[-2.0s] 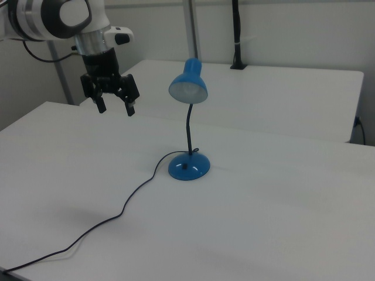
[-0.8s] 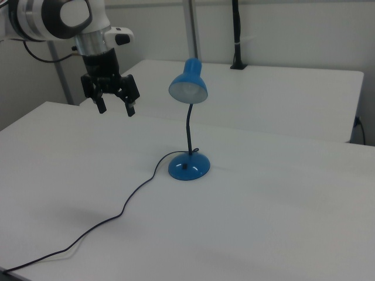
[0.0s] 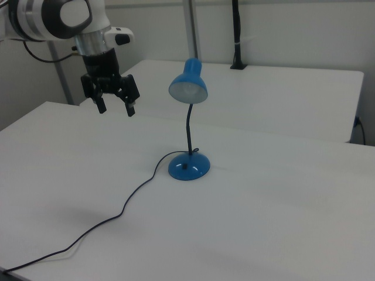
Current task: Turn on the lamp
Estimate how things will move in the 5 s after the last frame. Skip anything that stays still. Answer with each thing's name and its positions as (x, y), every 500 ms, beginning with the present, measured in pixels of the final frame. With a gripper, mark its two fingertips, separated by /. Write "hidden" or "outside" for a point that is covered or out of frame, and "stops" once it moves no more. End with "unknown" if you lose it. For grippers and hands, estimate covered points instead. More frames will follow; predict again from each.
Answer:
gripper: (131, 115)/(105, 112) (131, 115)/(105, 112) (131, 115)/(105, 112) (131, 115)/(105, 112) (127, 118)/(111, 117) (120, 119)/(119, 119) (120, 120)/(120, 120) (132, 134)/(131, 134) (158, 153)/(158, 153) (175, 156)/(174, 156) (180, 159)/(180, 159)

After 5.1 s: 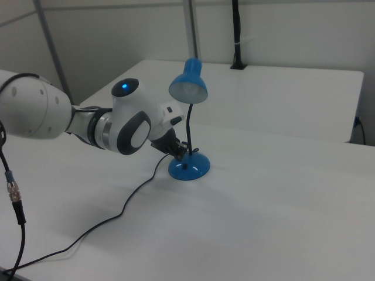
gripper: (181, 159)/(181, 159) (183, 160)/(183, 160) (187, 162)/(186, 162) (187, 163)/(187, 162) (189, 161)/(188, 161) (172, 160)/(172, 160) (136, 149)/(136, 149) (131, 121)/(117, 120) (136, 110)/(110, 108) stops

